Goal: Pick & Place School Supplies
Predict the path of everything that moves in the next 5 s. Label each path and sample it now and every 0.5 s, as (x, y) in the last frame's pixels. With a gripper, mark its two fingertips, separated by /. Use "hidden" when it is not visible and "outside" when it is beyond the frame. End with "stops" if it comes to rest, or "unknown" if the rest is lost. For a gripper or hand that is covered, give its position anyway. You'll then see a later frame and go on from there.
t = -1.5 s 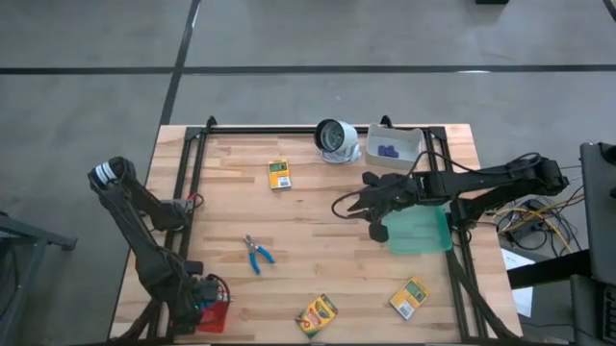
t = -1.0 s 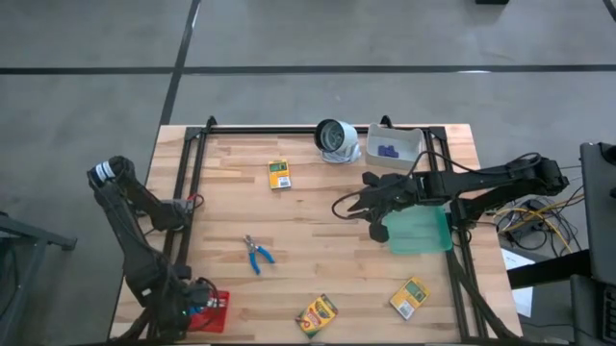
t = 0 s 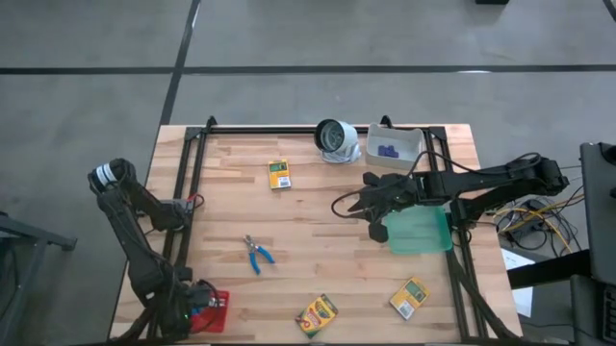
robot's left gripper: (185, 316)/(184, 320) (185, 316)/(184, 320) (186, 317)/(186, 320) (187, 318)/(187, 322) (185, 316)/(185, 322) (183, 318)/(183, 324) (219, 262)/(220, 268) (248, 236)/(252, 238) (250, 241)/(255, 240) (255, 258)/(260, 256) (253, 264)/(259, 262)

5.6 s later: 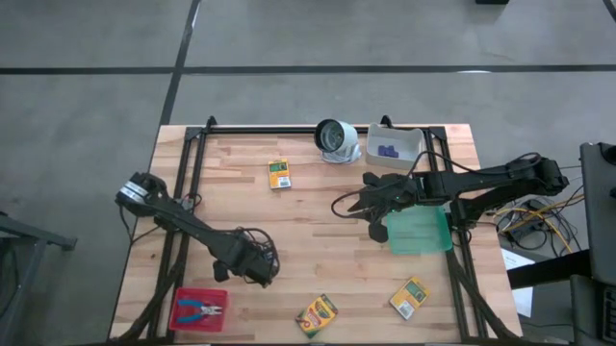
blue-handled pliers: hidden hidden hidden (256, 253) (256, 250) (255, 248) (261, 257) (257, 263) (235, 283) (212, 303) (197, 310)
robot's left gripper: (249, 265)/(258, 261) (250, 266)/(258, 262) (252, 265)/(255, 263) (254, 265)/(257, 263) (248, 258)/(251, 257) (248, 254)/(251, 255) (255, 252)/(256, 255) (253, 258)/(254, 262) (231, 279)/(232, 282) (203, 294)/(203, 299) (190, 303)/(189, 307)

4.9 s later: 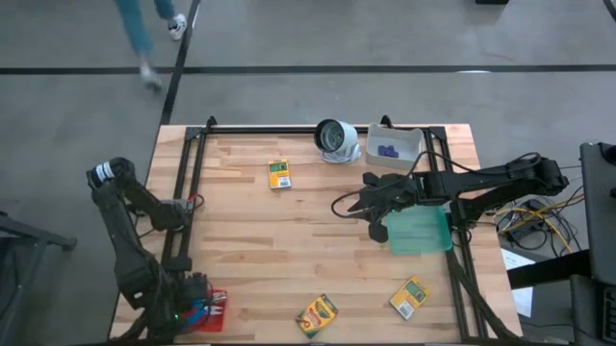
robot's left gripper: (191, 302)/(191, 306) (184, 304)/(184, 309) (188, 308)/(187, 312) (189, 307)/(188, 311) (190, 307)/(189, 315) (190, 300)/(189, 308) (236, 261)/(239, 269) (245, 227)/(249, 234) (259, 205)/(265, 209) (275, 204)/(279, 208) (269, 171)/(272, 173)

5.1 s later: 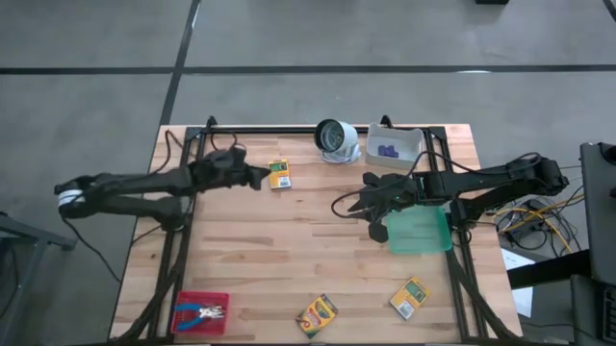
yellow crayon box: (279, 175) (279, 175) (279, 175) (279, 175) (280, 175) (280, 175) (280, 175) (280, 176) (283, 186) (284, 209) (277, 233)
robot's left gripper: (267, 169)/(270, 170) (268, 159)/(272, 159) (265, 162)/(269, 161) (267, 166)/(271, 164) (266, 164)/(269, 162) (270, 161)/(274, 160) (271, 161)/(273, 161) (272, 162)/(273, 161) (277, 172)/(278, 172) (285, 193)/(286, 194) (292, 223)/(293, 224)

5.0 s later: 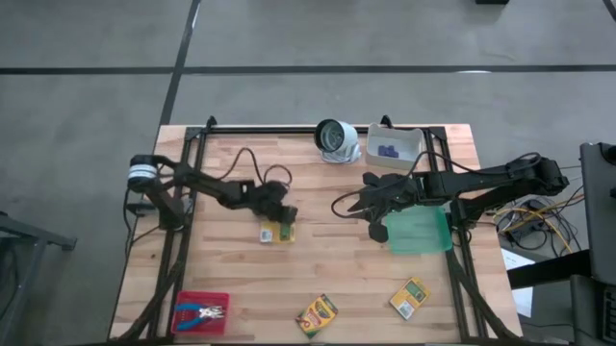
yellow crayon box: (277, 233) (276, 237) (276, 241) (276, 241) (276, 241) (276, 241) (276, 241) (276, 241) (287, 247) (305, 255) (305, 255)
robot's left gripper: (292, 223)/(293, 224) (298, 229)/(300, 230) (280, 227)/(281, 228) (275, 233)/(275, 234) (273, 234)/(274, 235) (275, 237)/(275, 239) (260, 228)/(261, 230) (255, 228)/(256, 230) (267, 241)/(267, 242) (287, 248)/(288, 249) (289, 244)/(290, 245)

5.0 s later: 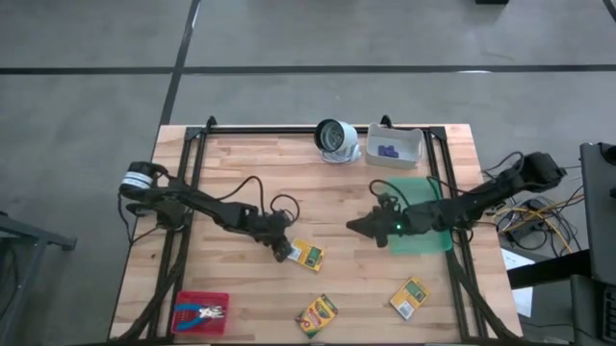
robot's left gripper: (289, 244)/(290, 245) (293, 232)/(294, 234) (292, 231)/(293, 233) (292, 231)/(292, 232) (292, 221)/(293, 223) (292, 217)/(293, 219) (291, 218)/(292, 219) (291, 221)/(292, 222) (290, 243)/(290, 244) stops
robot's right gripper: (346, 225)/(346, 223) (346, 241)/(346, 239) (323, 255)/(324, 252) (336, 245)/(338, 244) (332, 257)/(334, 257) (329, 258)/(331, 258) (329, 259)/(332, 259) (326, 253)/(329, 253) (325, 256)/(328, 255) (317, 253)/(319, 252) (310, 255)/(313, 254)

